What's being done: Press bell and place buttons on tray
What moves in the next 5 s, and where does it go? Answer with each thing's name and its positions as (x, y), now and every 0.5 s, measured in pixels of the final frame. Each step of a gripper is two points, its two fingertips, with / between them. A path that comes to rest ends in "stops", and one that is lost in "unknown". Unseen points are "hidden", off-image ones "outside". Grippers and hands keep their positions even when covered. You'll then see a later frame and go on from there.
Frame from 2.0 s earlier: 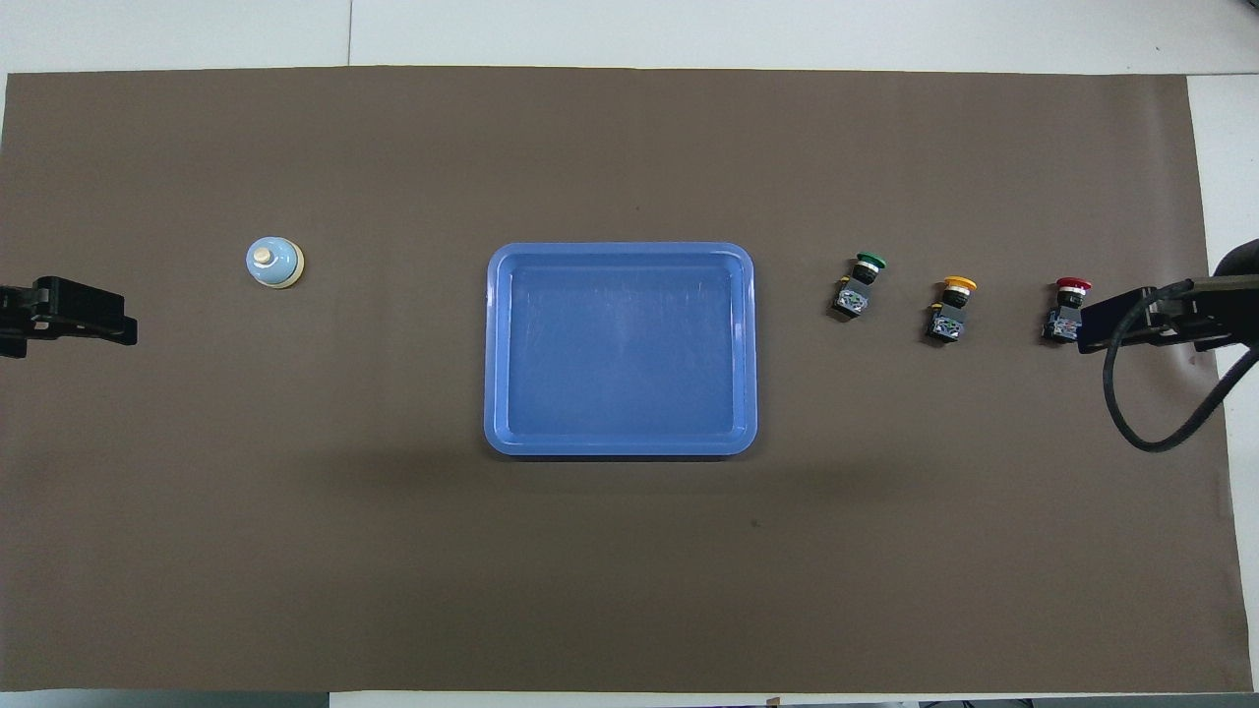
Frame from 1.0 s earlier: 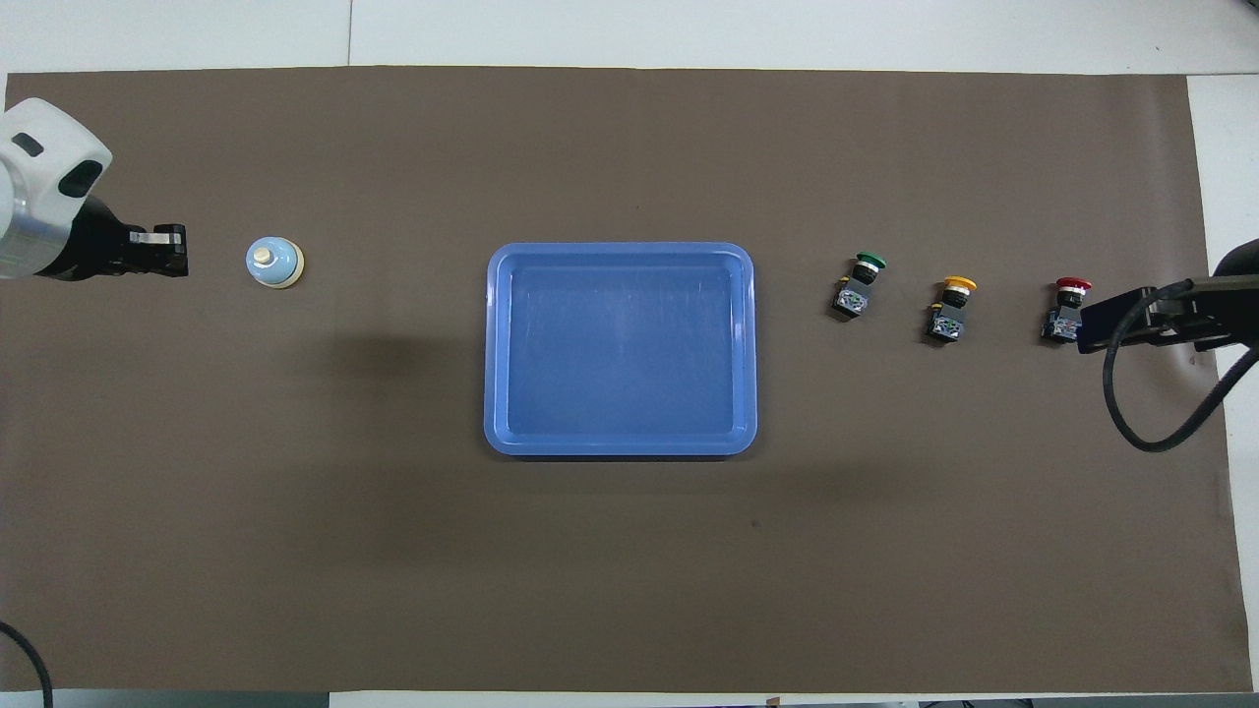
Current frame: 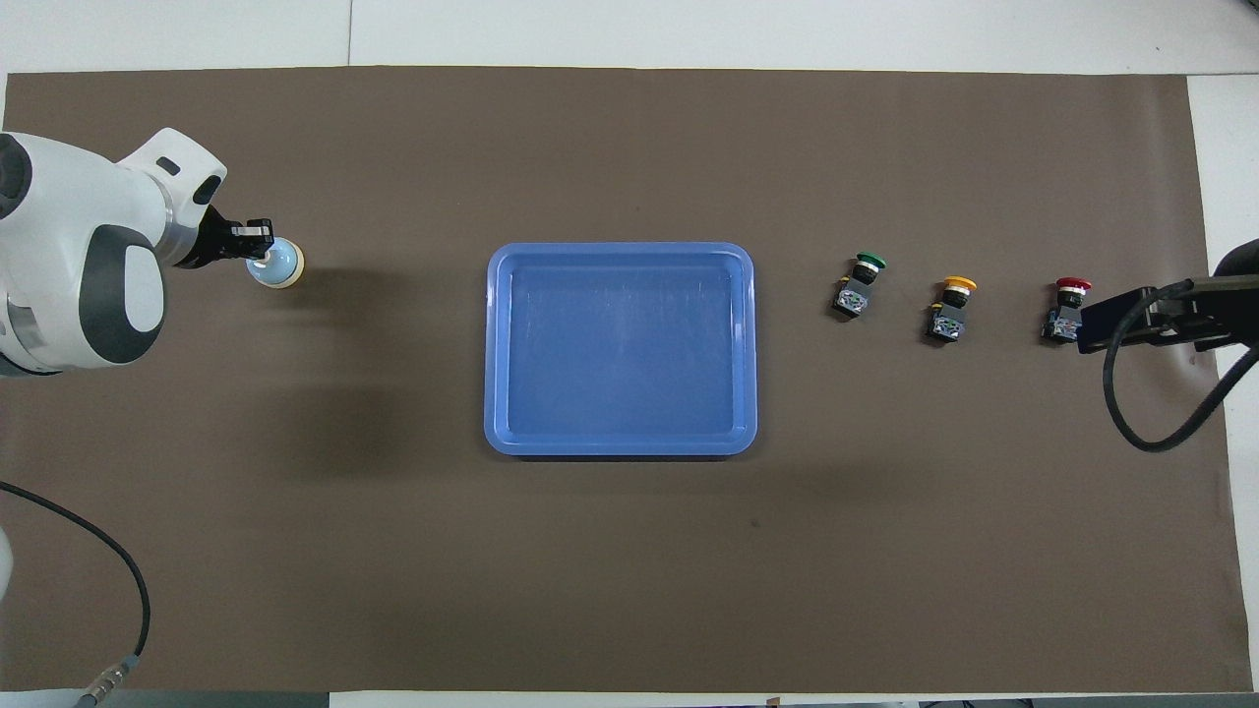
robot's left gripper: (250, 248)/(250, 248) (258, 240)/(257, 240) (199, 238)/(176, 243) (122, 294)/(17, 314) (131, 318)/(26, 337) (143, 336)/(39, 354) (144, 341)/(40, 358) (142, 347)/(40, 352) stops
robot's right gripper: (1200, 336)/(1089, 338) (1200, 336)/(1089, 338) (1200, 336)/(1089, 338) (1199, 336)/(1088, 338) (1192, 337)/(1081, 340) (1120, 332)/(1015, 331) (996, 319)/(909, 309) (931, 309)/(857, 295) (898, 304)/(831, 289) (889, 302)/(826, 287) (872, 295)/(843, 288)

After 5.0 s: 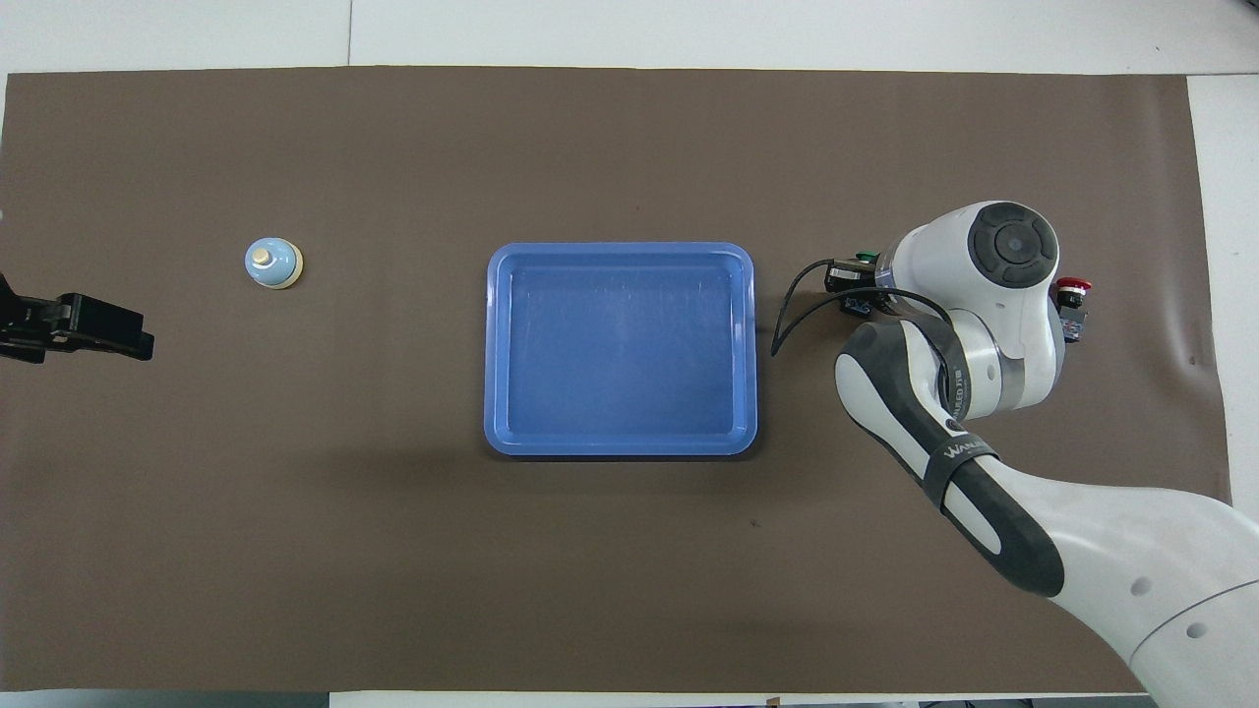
green push button: (860, 283) hidden hidden hidden hidden (700, 354) stops
robot's right gripper: (872, 295)/(843, 288) (851, 274)/(819, 268) (723, 316)/(690, 312) (710, 352)/(680, 349) (712, 362)/(682, 359) (726, 366)/(656, 352) (875, 310)/(796, 289) (1001, 302)/(925, 281) (1006, 336)/(938, 314) (985, 328)/(921, 305) (960, 322)/(929, 311)

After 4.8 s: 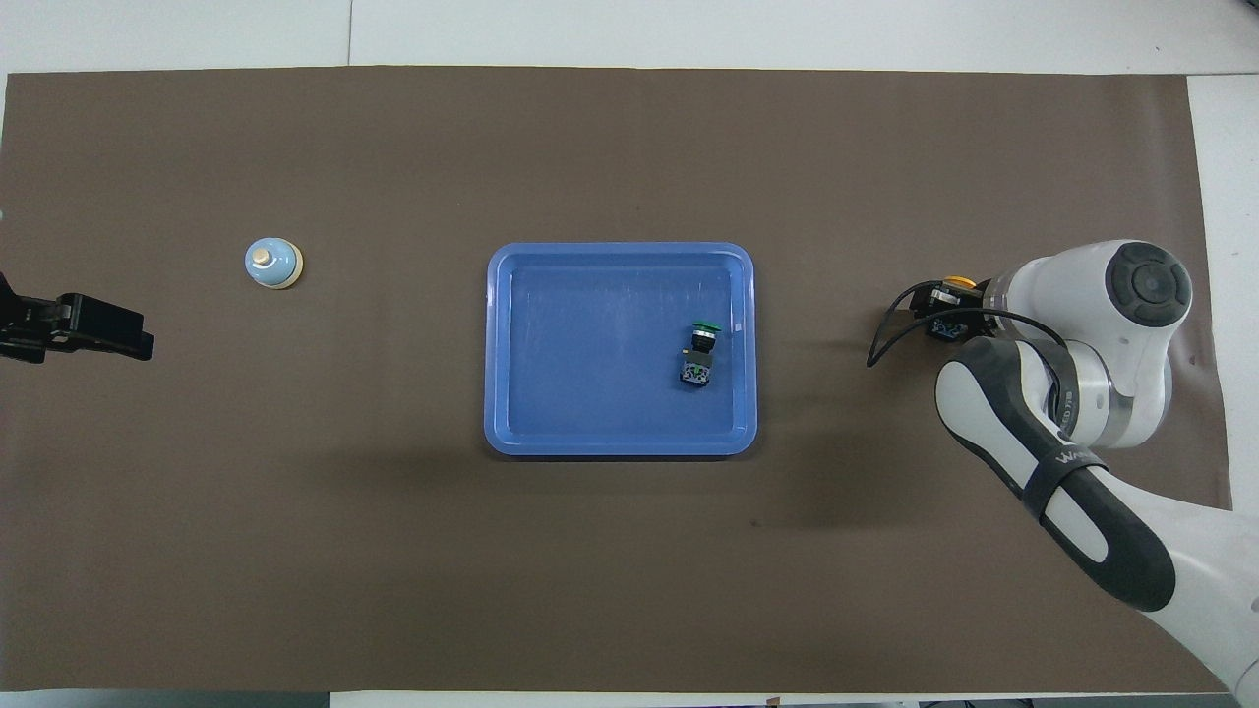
yellow push button: (950, 309) (924, 298) (878, 288) (769, 283) hidden hidden hidden hidden (635, 366) stops
robot's right gripper: (973, 327)/(921, 308) (955, 322)/(927, 312) (899, 299)/(868, 291) (753, 311)/(720, 302) (637, 366)/(606, 358) (643, 367)/(615, 358) (648, 378)/(616, 368) (670, 379)/(602, 355) (795, 310)/(723, 272) (984, 273)/(906, 247) (1082, 298)/(1006, 276)

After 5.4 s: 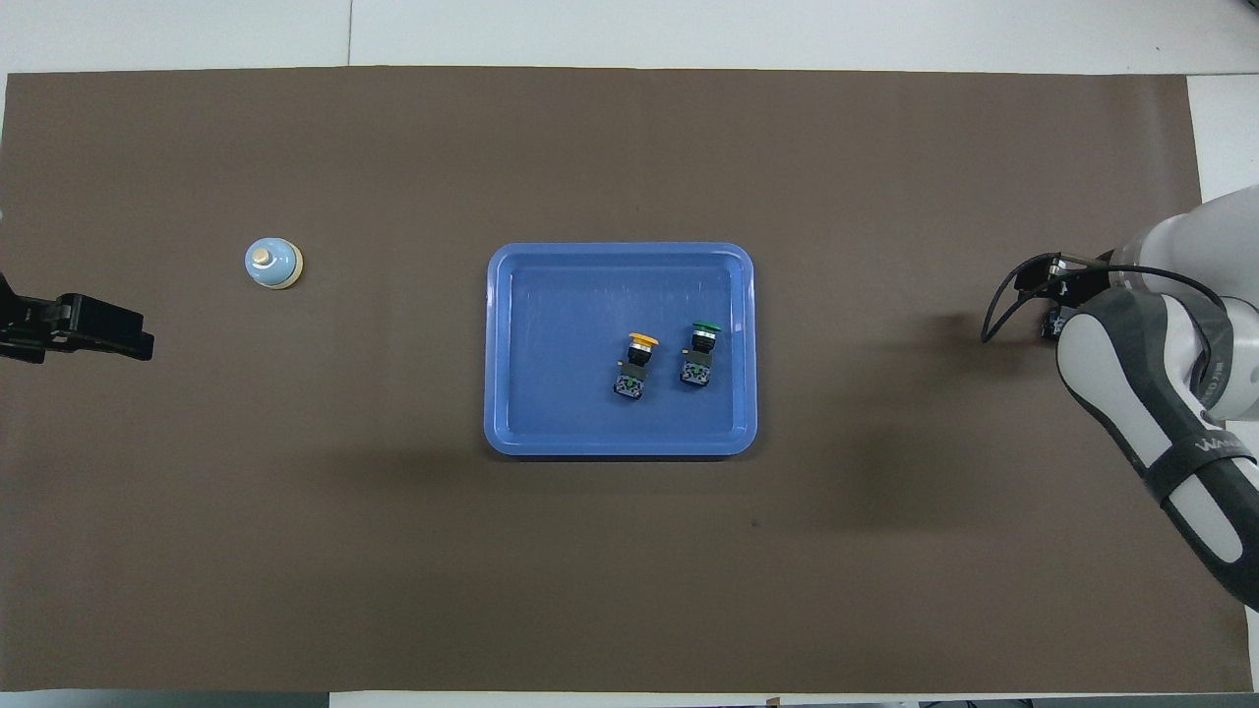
red push button: (1066, 311) (1066, 311) (1066, 311) (1056, 309) (1014, 297) (903, 273) hidden hidden hidden hidden (565, 372)
robot's right gripper: (1117, 314)/(1043, 294) (1105, 316)/(1035, 298) (1087, 316)/(1041, 304) (1071, 312)/(1039, 305) (1014, 283)/(979, 277) (867, 286)/(832, 277) (678, 339)/(643, 328) (586, 363)/(555, 352) (580, 379)/(551, 370) (602, 385)/(539, 362) (705, 305)/(634, 270)

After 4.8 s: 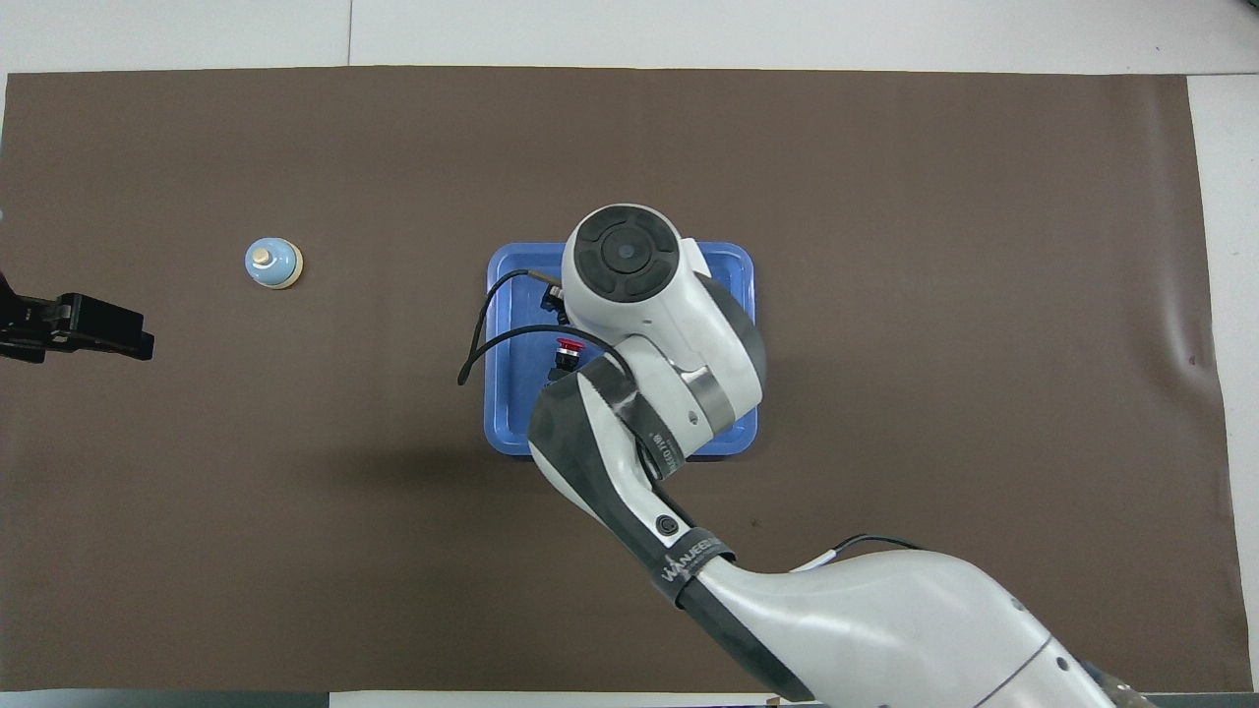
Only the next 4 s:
robot's left gripper: (136, 347)/(32, 352) (139, 319)/(45, 323) (199, 255)/(196, 255) (254, 235)/(253, 235) (256, 250)/(255, 250) (255, 250)/(255, 250) (195, 250)/(184, 251) (129, 309)/(33, 315) (149, 332)/(46, 337)
robot's right gripper: (639, 351)/(572, 320) (801, 268)/(723, 239) (977, 235)/(893, 226) (1097, 244)/(1004, 243) (1250, 307)/(1132, 312) (1236, 316)/(1121, 321) stops

